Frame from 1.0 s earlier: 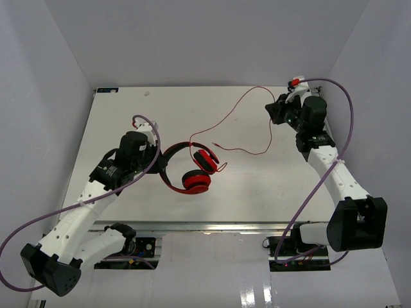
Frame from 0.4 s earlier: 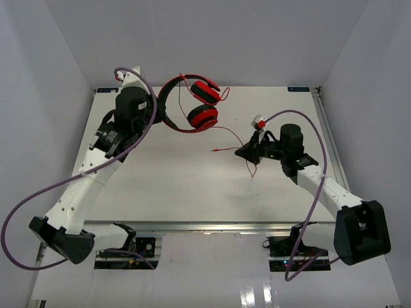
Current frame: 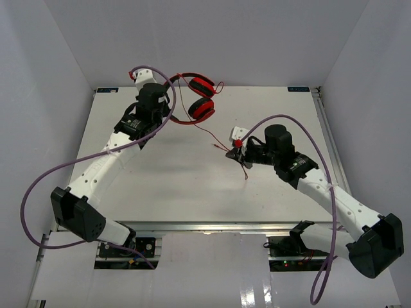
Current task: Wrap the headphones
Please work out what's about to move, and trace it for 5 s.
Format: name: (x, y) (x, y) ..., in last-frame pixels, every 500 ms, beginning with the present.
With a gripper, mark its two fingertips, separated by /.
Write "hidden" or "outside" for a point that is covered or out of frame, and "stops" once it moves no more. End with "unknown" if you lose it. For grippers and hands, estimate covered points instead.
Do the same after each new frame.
red and black wired headphones: (193, 99) (197, 118) (201, 142) (207, 150) (214, 150) (220, 146) (223, 123) (218, 94) (208, 84) (201, 77) (197, 76)
robot's left gripper: (160, 103)/(162, 102) (166, 118)/(169, 117) (176, 136)/(178, 136) (188, 135)/(190, 135) (193, 135)/(195, 136) (201, 127)/(203, 128) (198, 107)/(201, 108) (192, 89)/(194, 89) (180, 84)/(182, 82) (173, 81)/(176, 80) (168, 81)/(170, 80)
robot's right gripper: (225, 155)/(225, 155) (226, 132)/(226, 132) (229, 119)/(229, 119) (229, 117)/(229, 116) (233, 122)/(233, 122) (221, 135)/(222, 131) (216, 147)/(216, 141) (215, 147)/(215, 144) (216, 151)/(216, 147) (216, 152)/(216, 147) (217, 151)/(217, 151)

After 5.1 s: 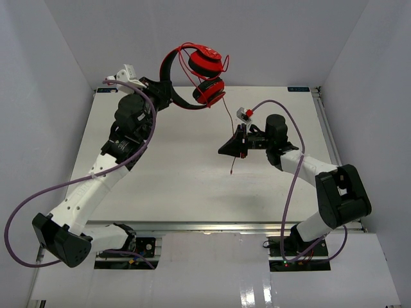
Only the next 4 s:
red and black wired headphones: (196, 76) (200, 85) (205, 98) (213, 123) (218, 157) (221, 170) (221, 177) stops
robot's left gripper: (166, 82)/(169, 80) (171, 93)/(173, 91) (177, 108)/(180, 106) (187, 125)/(189, 124) (193, 151)/(195, 152) (202, 163)/(204, 164) (204, 165)/(206, 166) (200, 163)/(205, 165) (192, 150)/(209, 156)
robot's right gripper: (218, 151)/(218, 150) (211, 154)/(211, 154) (214, 167)/(214, 167) (229, 168)/(229, 167) (236, 156)/(236, 156) (242, 152)/(242, 151) (244, 157)/(241, 146) (252, 151)/(257, 132) (261, 153)/(275, 139)

